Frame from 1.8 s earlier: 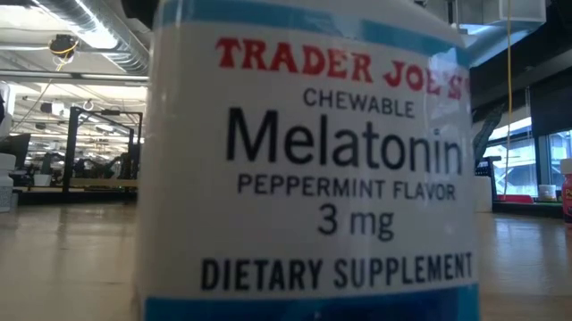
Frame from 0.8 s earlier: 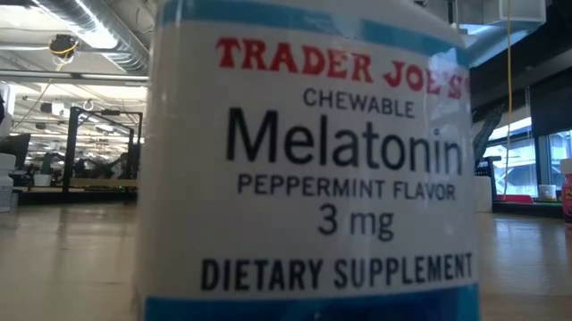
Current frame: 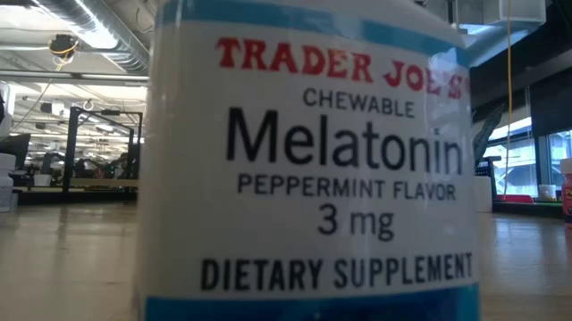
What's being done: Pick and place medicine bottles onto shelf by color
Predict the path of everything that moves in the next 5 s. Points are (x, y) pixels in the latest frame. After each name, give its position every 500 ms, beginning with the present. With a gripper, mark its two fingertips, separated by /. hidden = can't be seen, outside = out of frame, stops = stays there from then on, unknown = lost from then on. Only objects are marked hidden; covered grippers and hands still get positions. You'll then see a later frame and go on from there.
robot's left gripper: (207, 19)/(201, 5) (206, 18)/(201, 5) (199, 23)/(194, 11) (192, 26)/(190, 17) (182, 47)/(186, 40) (196, 69)/(202, 62) (204, 97)/(212, 93) (205, 102)/(213, 97) (203, 104)/(211, 99) (209, 105)/(215, 99) (203, 105)/(209, 100)
robot's right gripper: outside/(216, 3) outside/(218, 7) outside/(231, 5) outside/(298, 8) outside/(331, 12) (330, 35)/(342, 49) (339, 53)/(345, 67) (336, 68)/(349, 74) stops

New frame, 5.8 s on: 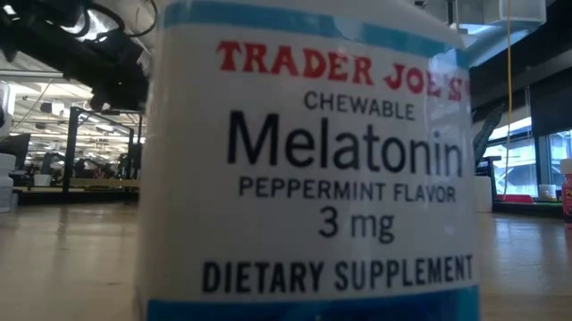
robot's left gripper: (158, 108)/(165, 103) (159, 116)/(165, 111) (180, 114)/(187, 109) (201, 104)/(209, 100) (226, 114)/(231, 109) (227, 145)/(233, 140) (211, 158)/(219, 155) (209, 156)/(216, 154) (210, 155)/(218, 153) (209, 156)/(216, 154) (206, 164)/(213, 162)

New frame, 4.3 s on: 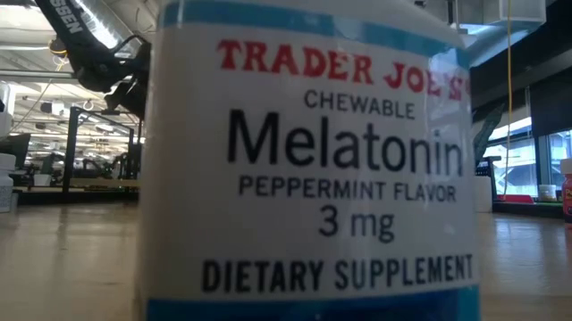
robot's left gripper: (210, 156)/(217, 153) (207, 160)/(214, 158) (205, 165)/(213, 163) (202, 169)/(210, 167) (202, 169)/(210, 167) (203, 169)/(211, 166) (201, 170)/(211, 167) stops

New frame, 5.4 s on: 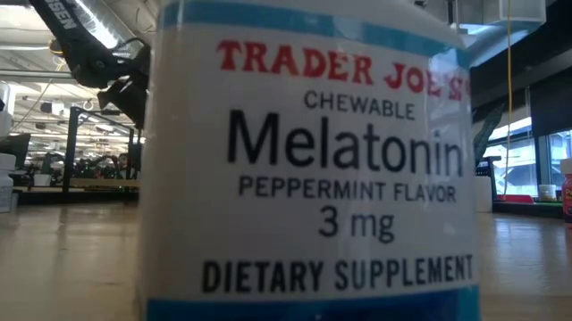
robot's left gripper: (196, 164)/(209, 160) (193, 117)/(204, 113) (203, 72)/(205, 53) (193, 119)/(200, 112) (192, 144)/(194, 143) (199, 157)/(199, 157) (202, 159)/(202, 159) (197, 157)/(197, 157) (203, 160)/(203, 160) (201, 159)/(201, 159) (205, 156)/(205, 156)
robot's right gripper: (331, 64)/(344, 73) (331, 64)/(344, 73) (331, 64)/(344, 73) (331, 64)/(344, 73) (331, 64)/(344, 73) (323, 59)/(336, 67) stops

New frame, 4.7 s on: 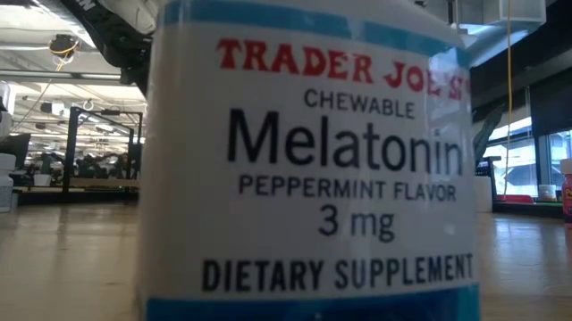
robot's left gripper: (203, 157)/(203, 157) (203, 156)/(203, 156) (199, 155)/(199, 155) (206, 155)/(206, 155) (198, 144)/(198, 144) (177, 114)/(177, 114) (141, 96)/(141, 96) (108, 96)/(108, 96) (102, 93)/(102, 93) (110, 94)/(110, 94) (110, 94)/(110, 94)
robot's right gripper: (320, 56)/(333, 64) (320, 56)/(333, 64) (320, 56)/(333, 64) (320, 56)/(333, 64) (320, 57)/(333, 64) (310, 44)/(321, 57) (311, 27)/(315, 48) (313, 3)/(315, 31) (321, 2)/(317, 30) (321, 5)/(316, 35) (321, 5)/(317, 35)

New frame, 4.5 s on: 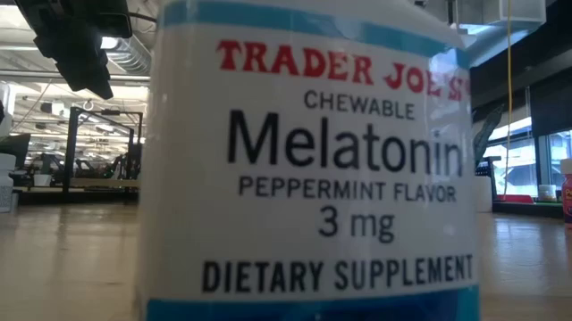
robot's right gripper: (321, 5)/(316, 35) (321, 5)/(317, 35) outside/(309, 27) outside/(291, 6) outside/(290, 5) (282, 2)/(286, 37) (274, 4)/(285, 46) (258, 62)/(276, 95) (244, 134)/(266, 154) (244, 152)/(267, 166) (244, 170)/(266, 180)

